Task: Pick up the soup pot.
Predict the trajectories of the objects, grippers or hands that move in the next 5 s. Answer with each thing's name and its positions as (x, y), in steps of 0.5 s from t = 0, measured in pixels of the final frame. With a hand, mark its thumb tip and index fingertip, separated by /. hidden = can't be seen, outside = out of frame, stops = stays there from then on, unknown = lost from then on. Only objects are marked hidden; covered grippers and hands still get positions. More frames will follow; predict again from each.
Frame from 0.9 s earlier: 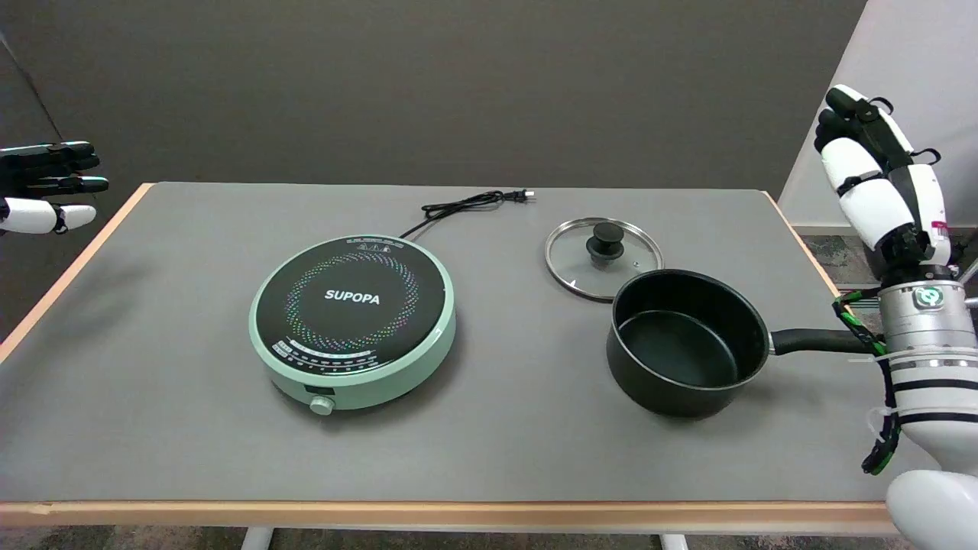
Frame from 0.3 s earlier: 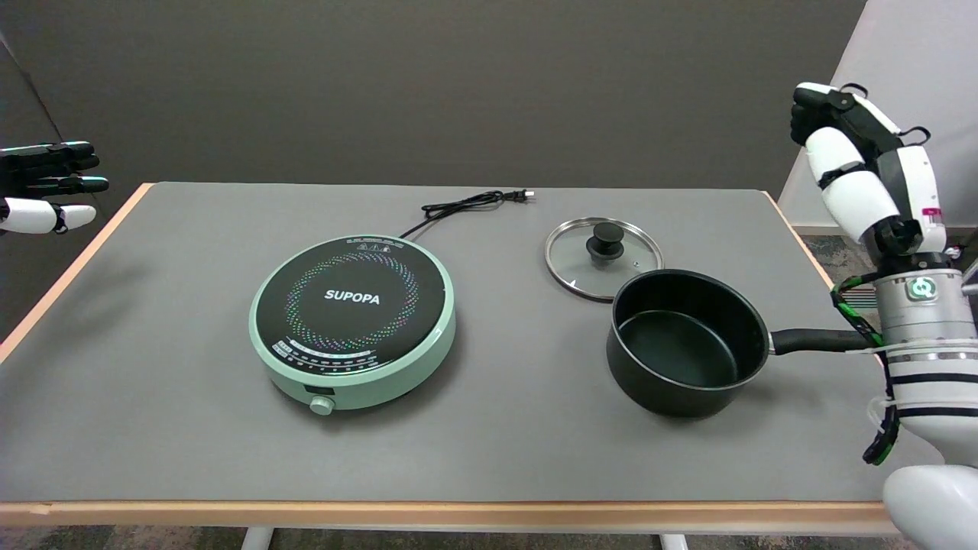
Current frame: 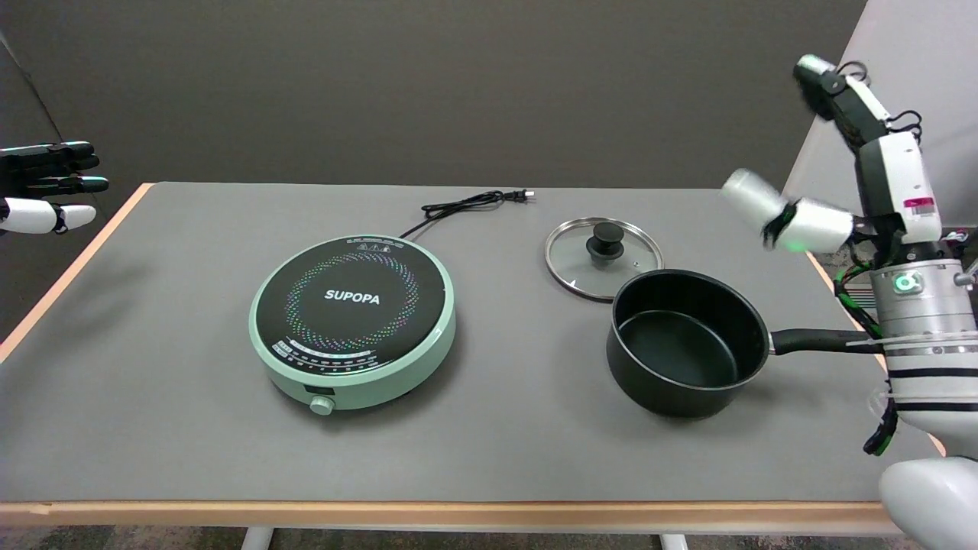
right robot hand: (730, 180)/(801, 64) (700, 252)/(801, 76) (738, 290)/(848, 136) (765, 337)/(865, 198) (793, 383)/(883, 261) (798, 399)/(870, 286) (788, 395)/(839, 287) (778, 391)/(807, 287) (771, 394)/(788, 286) (761, 401)/(769, 279) (760, 392)/(760, 301)

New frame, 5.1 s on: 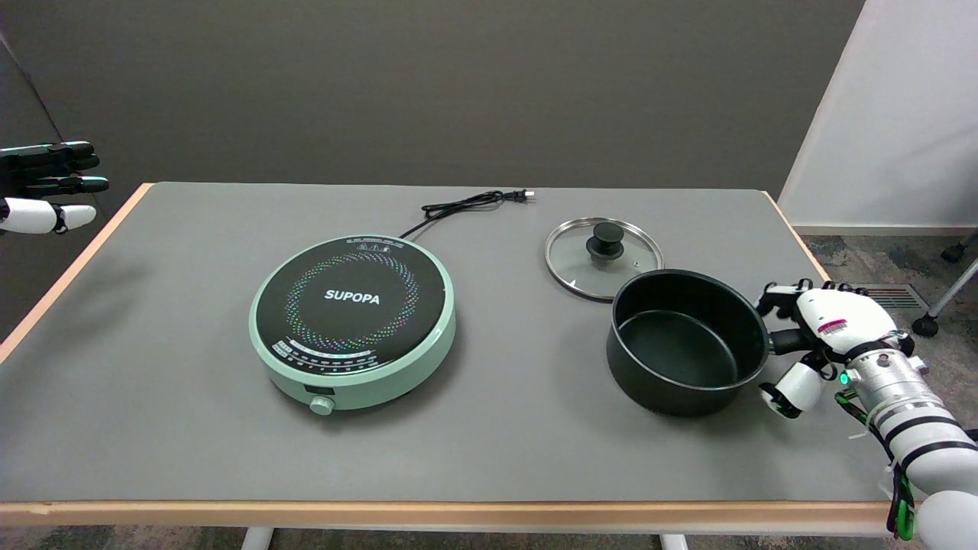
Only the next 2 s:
right robot hand: (761, 388)/(760, 310) (753, 391)/(767, 327) (760, 380)/(767, 338) (760, 390)/(771, 347) (760, 397)/(775, 354)

